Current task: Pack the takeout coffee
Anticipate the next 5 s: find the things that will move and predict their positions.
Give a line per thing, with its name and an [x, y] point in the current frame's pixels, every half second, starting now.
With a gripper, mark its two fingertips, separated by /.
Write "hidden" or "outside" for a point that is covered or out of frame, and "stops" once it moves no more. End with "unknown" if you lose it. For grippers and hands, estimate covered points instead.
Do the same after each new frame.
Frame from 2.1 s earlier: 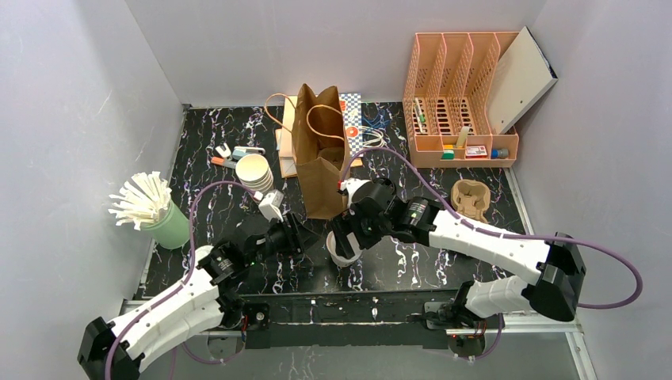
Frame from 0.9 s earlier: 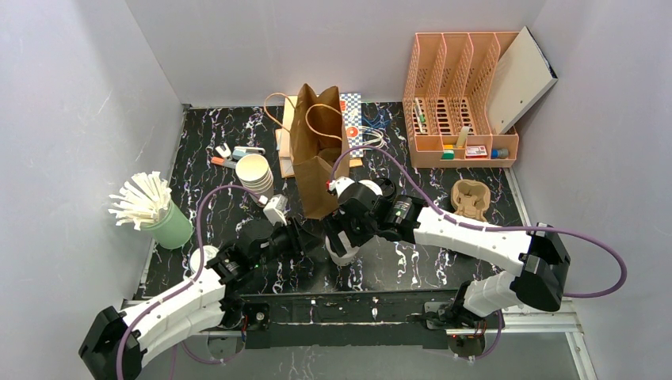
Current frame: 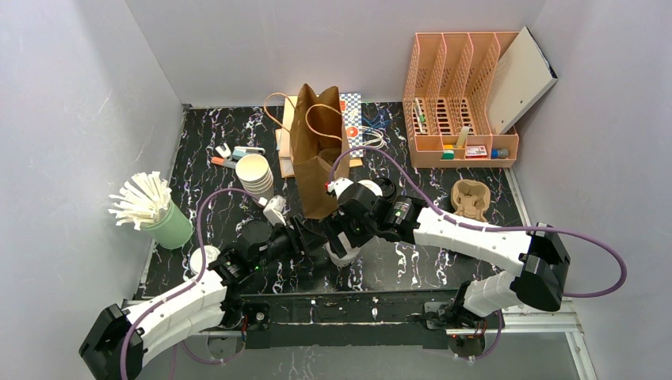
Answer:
robot's right gripper: [332, 248]/[356, 231] [332, 249]/[355, 231] [333, 247]/[355, 231] [329, 245]/[352, 228] [327, 245]/[351, 228] [327, 245]/[351, 228] [326, 244]/[350, 227] [331, 235]/[357, 220] [355, 234]/[368, 228] [363, 237]/[367, 236] [357, 235]/[359, 235]

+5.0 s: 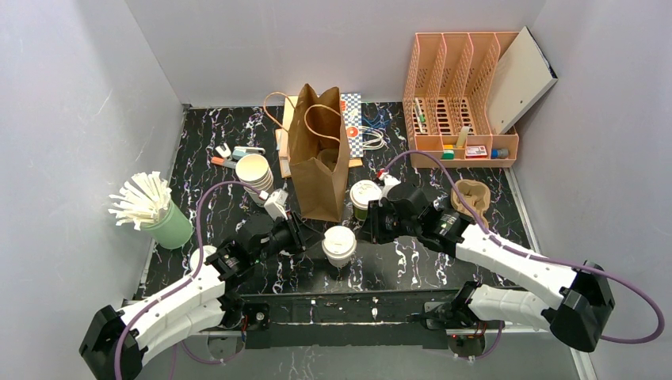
robot's right gripper: [356, 235]/[359, 235] [356, 238]/[358, 237] [355, 239]/[357, 239] [355, 239]/[357, 239] [355, 239]/[356, 239] [355, 239]/[357, 239] [355, 241]/[356, 240] [355, 241]/[357, 240] [361, 240]/[366, 239] [348, 232]/[362, 224] [335, 244]/[351, 222]

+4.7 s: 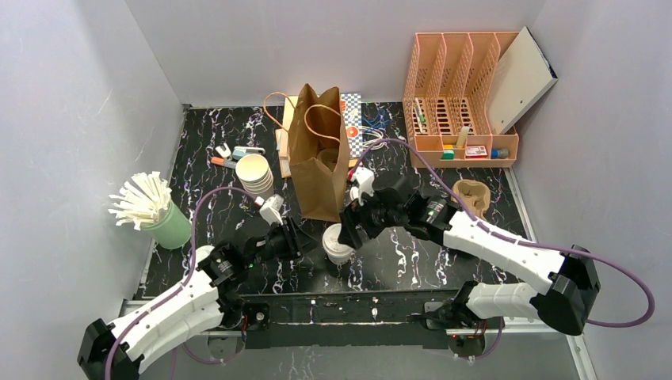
white lidded coffee cup: [338, 244] [339, 244] [343, 244] [351, 243] [358, 244] stops
robot's left gripper: [315, 244]/[321, 243] [319, 244]/[323, 243] [322, 244]/[327, 243] [326, 240]/[331, 239] [332, 232]/[338, 231] stops
robot's right gripper: [339, 238]/[358, 221] [333, 245]/[348, 222] [331, 245]/[345, 222] [340, 244]/[358, 223] [355, 243]/[377, 226] [348, 244]/[373, 228] stops

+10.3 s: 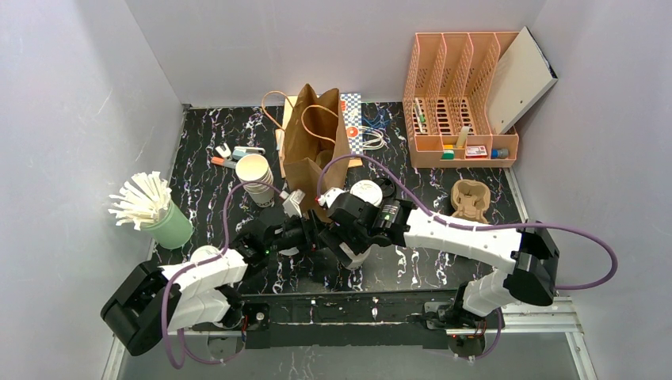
robot's left gripper: [333, 242]/[342, 239] [329, 241]/[340, 239] [329, 234]/[343, 233] [328, 239]/[334, 238] [323, 245]/[328, 244] [320, 244]/[325, 242] [322, 250]/[325, 248] [326, 249]/[329, 247] [329, 248]/[331, 246] [330, 238]/[332, 237] [333, 229]/[336, 228]
robot's right gripper: [341, 255]/[363, 234] [343, 240]/[368, 221] [374, 230]/[391, 226] [379, 249]/[383, 249] [372, 263]/[373, 263] [349, 264]/[350, 264] [361, 252]/[363, 251] [364, 225]/[372, 223] [348, 226]/[360, 220] [351, 234]/[363, 229] [358, 236]/[372, 233]

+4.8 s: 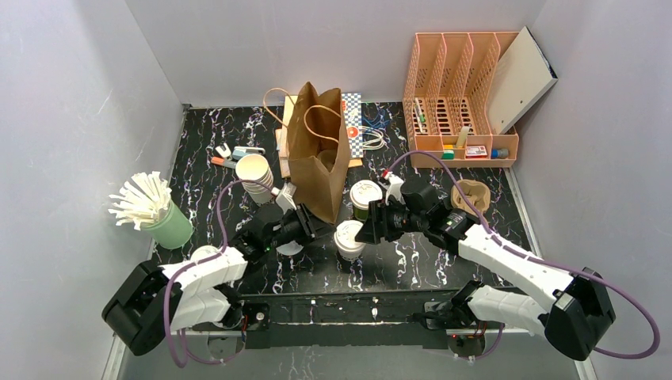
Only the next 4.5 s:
robot's left gripper: [333, 230]/[336, 228] [328, 228]/[330, 227] [331, 234]/[333, 233] [333, 235]/[335, 233] [334, 235]/[336, 234] [335, 235]/[336, 234] [334, 235]/[336, 235] [323, 217]/[333, 216] [284, 187]/[314, 187] [255, 159]/[292, 158]
robot's right gripper: [355, 237]/[368, 234] [369, 229]/[375, 229] [370, 228]/[372, 228] [368, 230]/[370, 230] [368, 230]/[370, 230] [368, 230]/[369, 230] [368, 230]/[369, 230] [370, 216]/[389, 212] [373, 200]/[400, 194] [355, 196]/[381, 184]

